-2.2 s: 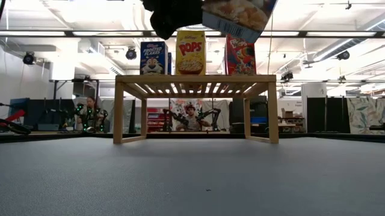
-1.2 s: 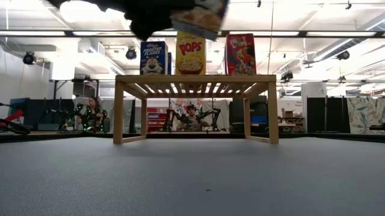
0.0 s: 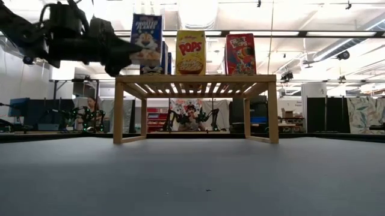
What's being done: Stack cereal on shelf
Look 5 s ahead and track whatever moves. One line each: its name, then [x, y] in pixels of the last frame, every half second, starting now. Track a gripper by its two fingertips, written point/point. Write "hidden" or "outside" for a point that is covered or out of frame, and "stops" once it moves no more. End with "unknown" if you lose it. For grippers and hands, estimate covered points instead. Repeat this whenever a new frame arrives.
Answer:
blue Frosted Flakes cereal box: [146, 40] [148, 52] stops
robot's left gripper: [143, 55]/[141, 48] [144, 68]/[143, 63] [145, 72]/[144, 65] [144, 73]/[142, 65] [134, 74]/[132, 65] [123, 62]/[119, 51] [103, 33]/[101, 29] [88, 22]/[88, 22] [94, 34]/[94, 34] [93, 36]/[93, 36] [94, 44]/[94, 44]
robot's right gripper: outside outside outside outside outside outside outside/[262, 3] [276, 18]/[274, 26] [296, 31]/[294, 33] [301, 31]/[301, 31] [314, 35]/[313, 35]

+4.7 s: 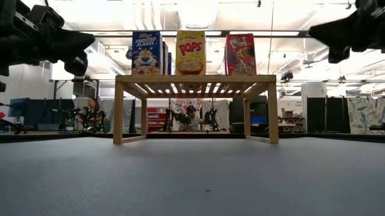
robot's left gripper: [93, 39]/[93, 39] [92, 42]/[92, 42] [88, 44]/[88, 44] [89, 46]/[89, 46] stops
robot's right gripper: [307, 38]/[307, 38] [314, 45]/[314, 46] [315, 50]/[314, 51] [307, 62]/[307, 63] stops

